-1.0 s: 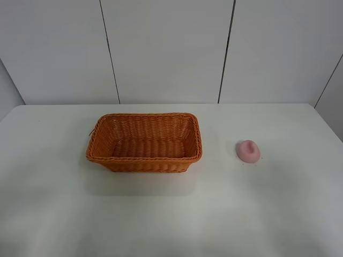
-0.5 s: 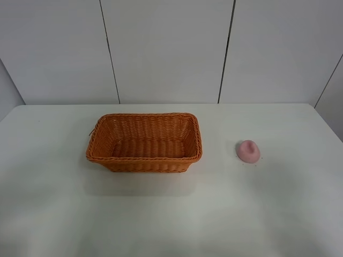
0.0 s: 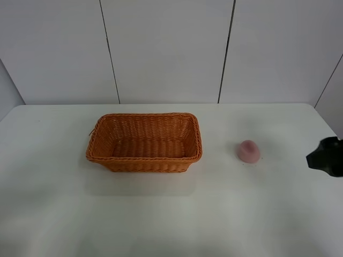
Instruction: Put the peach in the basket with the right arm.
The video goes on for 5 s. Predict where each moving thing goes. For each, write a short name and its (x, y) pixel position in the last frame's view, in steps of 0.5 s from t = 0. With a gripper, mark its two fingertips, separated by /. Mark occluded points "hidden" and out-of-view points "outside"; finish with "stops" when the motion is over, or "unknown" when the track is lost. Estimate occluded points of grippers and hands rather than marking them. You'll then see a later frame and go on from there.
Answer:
pink peach: (249, 152) (249, 152) (249, 152) (249, 152) (249, 152) (250, 148) (254, 137) (251, 100) (216, 97) (158, 115) (148, 141)
black robot gripper: outside (261, 137)/(298, 133) (244, 135)/(277, 131) (236, 143)/(268, 139) (233, 153)/(263, 149) (236, 152)/(260, 148) (247, 137)/(253, 135) (245, 101)/(249, 99) (210, 98)/(213, 95) (152, 115)/(156, 113) (141, 143)/(149, 139)

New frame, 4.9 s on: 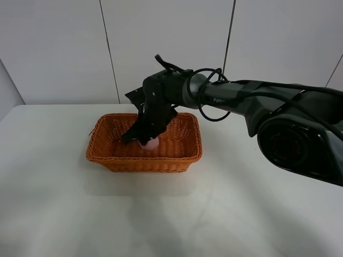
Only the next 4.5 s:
pink peach: (149, 140) (143, 145) stops
black robot gripper: (142, 145)/(146, 143) (133, 131)/(161, 119) (143, 109)/(175, 97) (182, 88)/(213, 80) (233, 78)/(265, 76) (250, 82)/(284, 80) (257, 85)/(293, 82) outside outside outside

